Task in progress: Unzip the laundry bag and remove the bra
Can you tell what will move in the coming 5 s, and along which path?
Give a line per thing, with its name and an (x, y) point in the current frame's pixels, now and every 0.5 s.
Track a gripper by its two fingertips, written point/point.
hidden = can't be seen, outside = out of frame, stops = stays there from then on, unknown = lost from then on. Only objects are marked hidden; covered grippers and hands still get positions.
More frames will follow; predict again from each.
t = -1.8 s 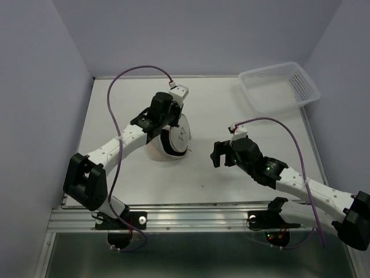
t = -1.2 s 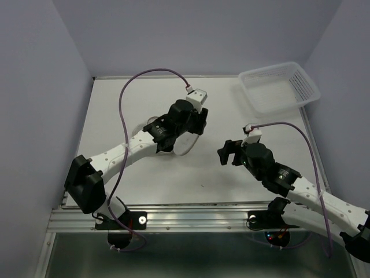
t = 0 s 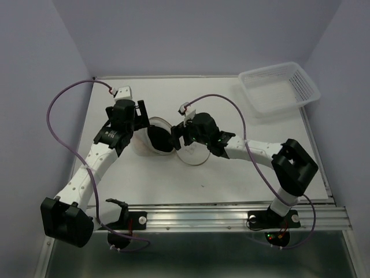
black bra: (161, 138) (161, 139) (161, 139) (163, 140) (166, 141) (170, 138) (178, 120) (218, 104) (268, 93) (260, 95) (260, 96)
pink bra: (149, 142) (149, 142) (149, 142) (151, 144) (153, 147) (155, 148) (153, 146) (152, 145) (154, 145) stops
robot's left gripper: (125, 121)/(144, 117) (125, 122)/(145, 118) (131, 123)/(150, 120) (140, 125)/(156, 123) (149, 125)/(156, 124) (149, 124)/(149, 124) (146, 120)/(146, 120) (148, 121)/(148, 121) (148, 120)/(148, 120) (148, 121)/(148, 121) (152, 122)/(152, 122)
robot's right gripper: (168, 140)/(180, 130) (154, 146)/(165, 135) (157, 147)/(165, 138) (166, 144)/(166, 144) (169, 143)/(169, 143) (176, 141)/(176, 141) (183, 123)/(183, 123) (231, 87)/(231, 87) (274, 80)/(275, 80) (259, 94)/(272, 96) (248, 70)/(267, 72)

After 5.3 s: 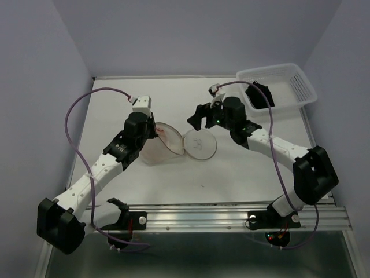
white mesh laundry bag: (177, 145) (179, 145) (180, 145) (180, 145) (182, 143) (189, 143) (184, 145) (179, 146) stops
pink bra: (158, 146) (160, 147) (161, 147) (161, 148) (165, 146) (173, 143) (175, 134) (195, 115) (240, 70) (271, 61) (282, 76)
robot's left gripper: (154, 123)/(154, 123) (158, 125)/(158, 125) (161, 126)/(161, 126) (162, 127)/(162, 127) (161, 129)/(161, 129) (156, 130)/(156, 130) (151, 130)/(151, 130) (151, 129)/(151, 129) stops
robot's right gripper: (189, 118)/(202, 112) (166, 146)/(175, 139) (160, 144)/(171, 138) (157, 146)/(167, 140) (165, 140)/(166, 139) (172, 137)/(172, 136) (175, 135)/(175, 134) (190, 118)/(191, 117) (239, 61)/(241, 61) (277, 58)/(279, 59) (289, 57)/(290, 57)

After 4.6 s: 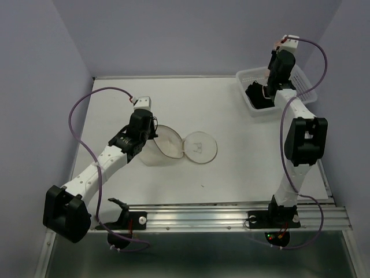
white mesh laundry bag: (177, 147) (177, 147) (177, 147) (177, 147) (177, 147) (177, 147) (176, 147) (184, 141) (195, 135) (197, 140) (196, 145)
pink bra: (276, 63) (284, 81) (289, 93) stops
robot's left gripper: (152, 128)/(152, 128) (152, 128)/(152, 128) (153, 128)/(153, 128) (155, 128)/(155, 128) (155, 128)/(155, 128) (155, 128)/(155, 128) (156, 128)/(156, 128) (159, 129)/(159, 129) (187, 130)/(187, 130) (187, 142)/(187, 142) (183, 141)/(183, 141)
robot's right gripper: (281, 56)/(282, 56) (291, 66)/(292, 66) (280, 81)/(295, 87) (254, 59)/(273, 63) (212, 134)/(223, 134) (215, 145)/(222, 145) (210, 147)/(216, 147) (217, 145)/(217, 145) (222, 114)/(222, 114) (206, 126)/(206, 126) (193, 144)/(193, 144)

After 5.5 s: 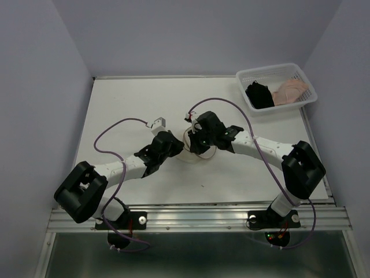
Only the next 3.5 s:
robot's left gripper: (183, 143)/(183, 143) (183, 145)/(183, 145) (182, 144)/(182, 144) (174, 145)/(182, 140) (154, 128)/(170, 120) (100, 122)/(121, 113) (70, 144)/(91, 132) (77, 144)/(98, 133)
robot's right gripper: (190, 151)/(190, 151) (186, 144)/(187, 144) (185, 149)/(187, 148) (182, 149)/(194, 142) (201, 124)/(221, 118) (275, 111)/(301, 115) (293, 126)/(319, 132) (284, 126)/(311, 131)

